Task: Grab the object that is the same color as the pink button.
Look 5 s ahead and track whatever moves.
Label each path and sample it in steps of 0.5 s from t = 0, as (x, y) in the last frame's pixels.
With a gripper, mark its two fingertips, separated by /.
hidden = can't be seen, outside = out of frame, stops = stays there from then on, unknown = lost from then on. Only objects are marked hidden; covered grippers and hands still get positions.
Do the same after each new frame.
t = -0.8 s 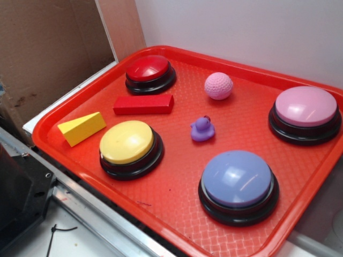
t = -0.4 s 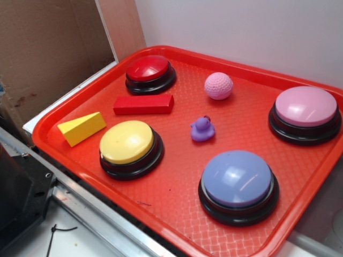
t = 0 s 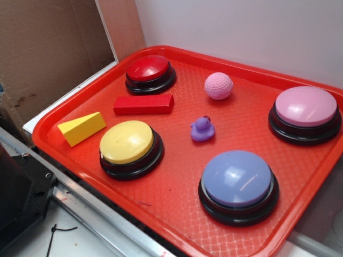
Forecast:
pink dimpled ball: (219, 86) (219, 86) (219, 86) (219, 86) (219, 86) (219, 86) (219, 86) (219, 86) (218, 87) (221, 90) (224, 91)
robot's right gripper: outside outside outside outside outside (204, 31)/(229, 52) (191, 42)/(218, 56) (205, 63)/(231, 78) (196, 77)/(221, 94) (203, 81)/(228, 97) (211, 93)/(230, 104)

